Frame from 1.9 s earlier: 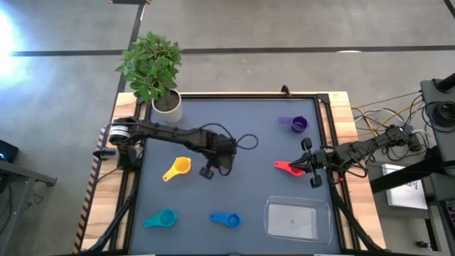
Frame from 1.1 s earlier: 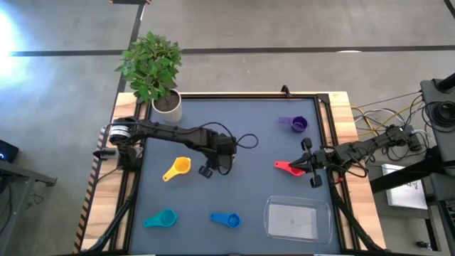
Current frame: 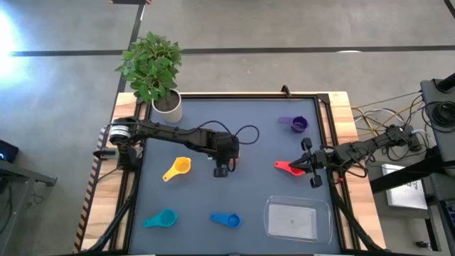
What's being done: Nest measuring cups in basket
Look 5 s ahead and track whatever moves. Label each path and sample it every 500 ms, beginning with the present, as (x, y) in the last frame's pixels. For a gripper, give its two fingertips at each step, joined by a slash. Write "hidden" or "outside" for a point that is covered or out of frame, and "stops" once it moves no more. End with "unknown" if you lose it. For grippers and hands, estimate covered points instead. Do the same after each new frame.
robot's left gripper: (229, 160)/(229, 160) (229, 162)/(229, 164) (237, 156)/(236, 161) (232, 151)/(232, 154) (222, 137)/(222, 140) (225, 139)/(225, 142) (224, 143)/(225, 146) (218, 141)/(218, 144) (218, 141)/(218, 144) (218, 144)/(218, 147) (219, 148)/(219, 151)
robot's right gripper: (289, 167)/(288, 167) (289, 167)/(289, 167) (289, 167)/(288, 167) (288, 167)/(288, 167) (288, 167)/(288, 167) (289, 165)/(289, 165) (295, 150)/(295, 150) (301, 124)/(301, 124) (290, 132)/(290, 132) (293, 125)/(293, 125) (292, 128)/(297, 123)

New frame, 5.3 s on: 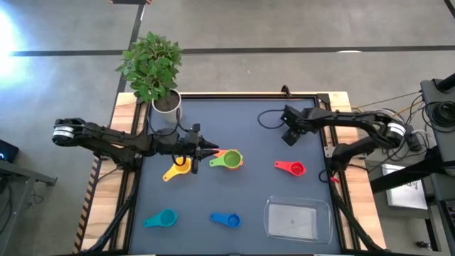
purple measuring cup: hidden hidden (262, 132) (254, 138) (245, 145) (244, 146) (244, 146) (244, 148) (244, 149) (247, 147) (248, 146)
robot's left gripper: (219, 148)/(219, 151) (219, 148)/(219, 151) (226, 148)/(226, 151) (234, 140)/(235, 151) (235, 139)/(237, 150) (235, 138)/(236, 148) (236, 143)/(236, 148) (235, 143)/(235, 147) (232, 147)/(232, 147) (225, 143)/(225, 143) (220, 145)/(220, 145)
robot's right gripper: (293, 129)/(298, 124) (292, 126)/(292, 126) (265, 135)/(265, 135) (253, 147)/(253, 147) (245, 153)/(245, 153) (242, 155)/(242, 155) (242, 155)/(242, 155) (242, 157)/(242, 155) (243, 159)/(243, 152) (244, 155)/(246, 148) (246, 154)/(247, 146)

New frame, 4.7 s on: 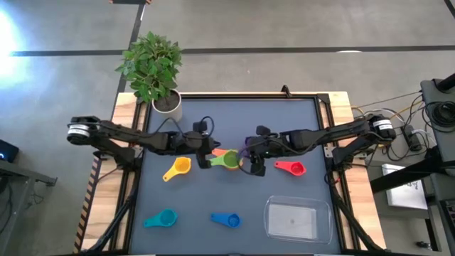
robot's left gripper: (221, 144)/(221, 144) (225, 145)/(225, 145) (237, 142)/(239, 150) (238, 140)/(241, 148) (239, 134)/(243, 142) (238, 132)/(243, 139) (244, 137)/(250, 146) (242, 141)/(247, 149) (243, 141)/(248, 150) (243, 139)/(251, 152) (244, 141)/(251, 154)
robot's right gripper: (245, 155)/(246, 148) (246, 153)/(247, 146) (255, 149)/(256, 143) (260, 152)/(261, 146) (261, 154)/(262, 148) stops

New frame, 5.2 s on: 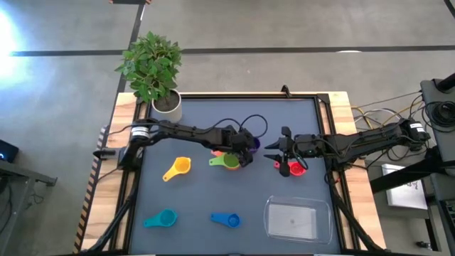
purple measuring cup: (250, 146) (250, 146) (252, 146) (245, 150) (238, 154) (232, 156) (231, 151) (228, 153) (229, 156) (229, 159) (229, 161)
robot's left gripper: (240, 141)/(248, 153) (240, 142)/(247, 152) (243, 144)/(245, 149) (245, 143)/(247, 148) (230, 142)/(231, 145) (220, 151)/(220, 151) (219, 148)/(219, 148) (217, 152)/(217, 152) (218, 158)/(219, 163) (214, 157)/(217, 171) (178, 159)/(185, 170)

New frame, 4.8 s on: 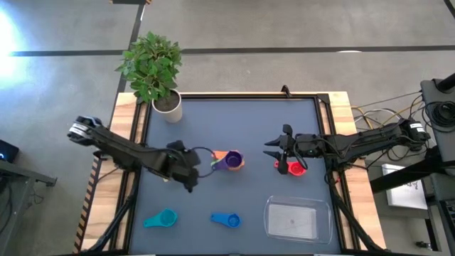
yellow measuring cup: (178, 168) (178, 168) (178, 168) (178, 169) (180, 169) (182, 169) (187, 168) (206, 164) (225, 160) (227, 160) (230, 159)
robot's left gripper: (191, 156)/(197, 168) (171, 159)/(179, 167) (169, 158)/(178, 164) (175, 161)/(177, 163) (186, 151)/(186, 151) (180, 159)/(182, 162) (182, 162)/(184, 165) (202, 154)/(202, 154) (226, 153)/(226, 153) (228, 153)/(228, 153) (224, 150)/(227, 154)

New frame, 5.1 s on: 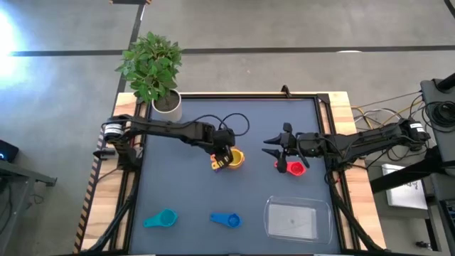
teal measuring cup: (162, 218) (162, 218) (162, 218) (165, 216) (181, 198) (197, 181) (211, 166) (221, 159) (228, 155) stops
robot's left gripper: (220, 149)/(224, 154) (196, 172)/(198, 180) (171, 203)/(174, 209) (160, 209)/(163, 214) (163, 210)/(165, 213) (195, 191)/(195, 191) (215, 159)/(215, 159) (227, 153)/(227, 153) (228, 148)/(228, 148) (225, 147)/(230, 152) (229, 148)/(233, 156)

